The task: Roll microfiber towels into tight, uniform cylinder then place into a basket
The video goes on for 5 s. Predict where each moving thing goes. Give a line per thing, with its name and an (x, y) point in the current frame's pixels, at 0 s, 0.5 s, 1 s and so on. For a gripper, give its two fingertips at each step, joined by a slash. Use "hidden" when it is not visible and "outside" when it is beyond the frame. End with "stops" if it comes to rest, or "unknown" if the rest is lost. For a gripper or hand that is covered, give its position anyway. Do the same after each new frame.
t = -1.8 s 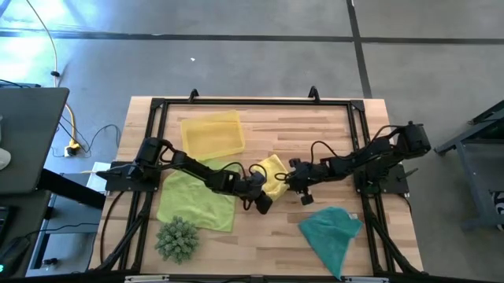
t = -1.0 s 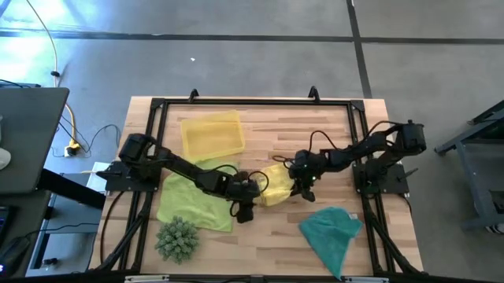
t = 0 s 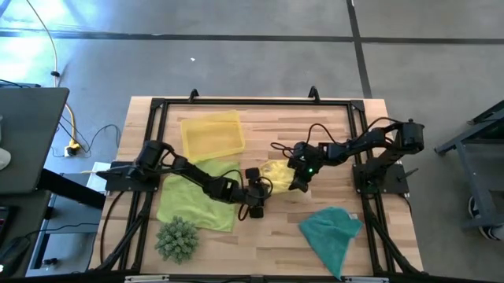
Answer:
robot's left gripper: (270, 186)/(271, 195) (270, 198)/(270, 200) (269, 199)/(269, 199) (268, 198)/(269, 198) (268, 199)/(268, 199) (268, 202)/(268, 202) (260, 194)/(261, 198) (266, 196)/(265, 201) (269, 188)/(268, 196) (269, 190)/(268, 200) (269, 184)/(268, 194)
robot's right gripper: (288, 189)/(288, 188) (288, 189)/(288, 186) (297, 189)/(293, 182) (295, 195)/(293, 188) (293, 199)/(290, 192) (291, 193)/(289, 188) (291, 198)/(291, 197) (291, 195)/(291, 195) stops

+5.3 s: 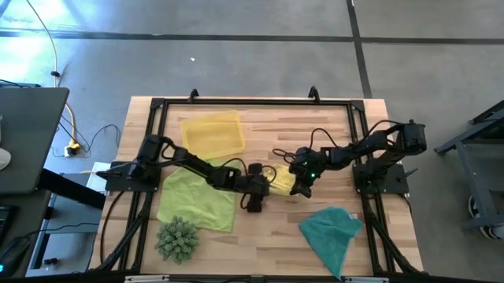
yellow towel: (280, 181) (280, 185) (278, 186) (278, 185) (278, 185) (278, 185) (280, 188) (280, 190) stops
robot's left gripper: (268, 187)/(268, 195) (265, 199)/(265, 199) (265, 195)/(265, 195) (265, 194)/(265, 194) (265, 193)/(266, 193) (266, 192)/(267, 192) (265, 188)/(266, 191) (261, 199)/(259, 205) (266, 201)/(264, 207) (270, 200)/(267, 205) (273, 198)/(270, 203)
robot's right gripper: (290, 193)/(290, 193) (289, 196)/(286, 190) (290, 195)/(287, 189) (292, 198)/(289, 192) (293, 201)/(289, 189) (294, 192)/(293, 187) (296, 200)/(296, 200) stops

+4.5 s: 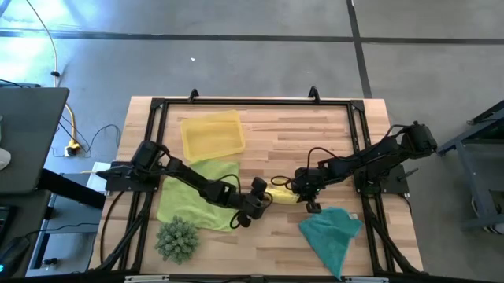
robot's left gripper: (270, 200)/(267, 205) (273, 198)/(270, 203) (269, 186)/(267, 195) (268, 195)/(268, 202) (266, 204)/(267, 205) (267, 200)/(268, 201) (268, 199)/(269, 200) (268, 199)/(269, 199) (268, 199)/(270, 201) (261, 196)/(262, 201) (264, 197)/(263, 203)
robot's right gripper: (296, 201)/(296, 201) (296, 201)/(296, 201) (296, 201)/(296, 201) (296, 200)/(296, 198) (299, 197)/(296, 187) (297, 201)/(295, 195) (295, 201)/(293, 191) (295, 197)/(292, 186) (295, 193)/(295, 191) (295, 194)/(295, 194) (293, 197)/(293, 197)

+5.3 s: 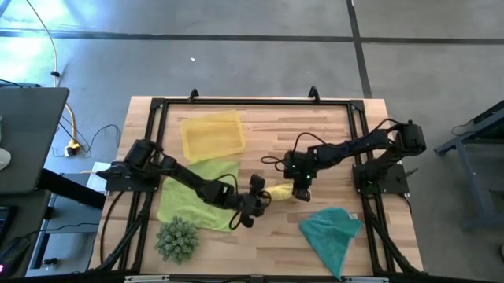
robot's left gripper: (271, 197)/(270, 203) (261, 194)/(260, 200) (275, 188)/(274, 195) (273, 183)/(273, 193) (269, 189)/(270, 196) (268, 191)/(268, 192) (269, 193)/(269, 194) (268, 195)/(269, 196) (268, 194)/(269, 196) (268, 195)/(268, 198) (262, 182)/(262, 189)
robot's right gripper: (292, 193)/(292, 193) (292, 191)/(292, 191) (291, 191)/(291, 191) (291, 191)/(291, 190) (292, 190)/(292, 187) (291, 192)/(288, 185) (293, 192)/(291, 184) (289, 194)/(286, 182) (291, 195)/(288, 184) (291, 193)/(291, 192) (291, 195)/(291, 194)

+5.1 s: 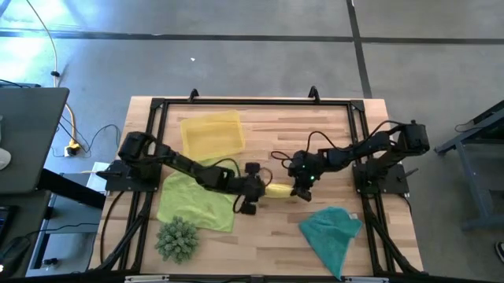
yellow towel: (278, 191) (279, 190) (279, 187) (277, 175) (274, 163) (265, 150) (230, 134) (219, 138) (211, 143) stops
robot's left gripper: (267, 187)/(267, 193) (279, 191)/(279, 199) (284, 186)/(284, 195) (278, 187)/(279, 192) (278, 182)/(278, 183) (264, 144)/(264, 145) (232, 134)/(233, 135) (222, 140)/(222, 141) (218, 145)/(218, 147) (215, 142)/(216, 150) (221, 137)/(223, 144)
robot's right gripper: (291, 194)/(291, 193) (290, 193)/(290, 191) (290, 192)/(290, 191) (290, 192)/(290, 188) (298, 178)/(298, 171) (298, 170)/(299, 163) (296, 168)/(297, 161) (293, 166)/(295, 160) (292, 165)/(293, 158) (291, 165)/(292, 158) (294, 173)/(295, 167)

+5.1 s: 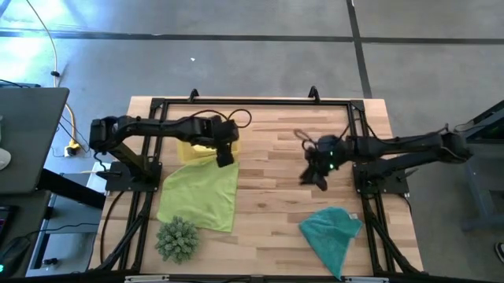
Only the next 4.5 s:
teal towel: (331, 237) (331, 237) (321, 229) (296, 209) (281, 197) (280, 197) (280, 197) (280, 197) (282, 185) (283, 174)
robot's left gripper: (228, 140)/(230, 147) (261, 171)/(262, 179) (264, 199)/(263, 208) (260, 209)/(258, 219) (258, 206)/(257, 215) (261, 186)/(261, 195) (261, 182)/(261, 191) (260, 182)/(260, 191) (259, 181)/(259, 190) (270, 178)/(271, 186)
robot's right gripper: (299, 185)/(299, 179) (327, 234)/(329, 229) (327, 228)/(332, 223) (292, 205)/(296, 200) (277, 189)/(279, 184) (303, 198)/(300, 190) (301, 192)/(300, 184) (301, 192)/(300, 186) (294, 186)/(294, 186) (290, 158)/(290, 158)

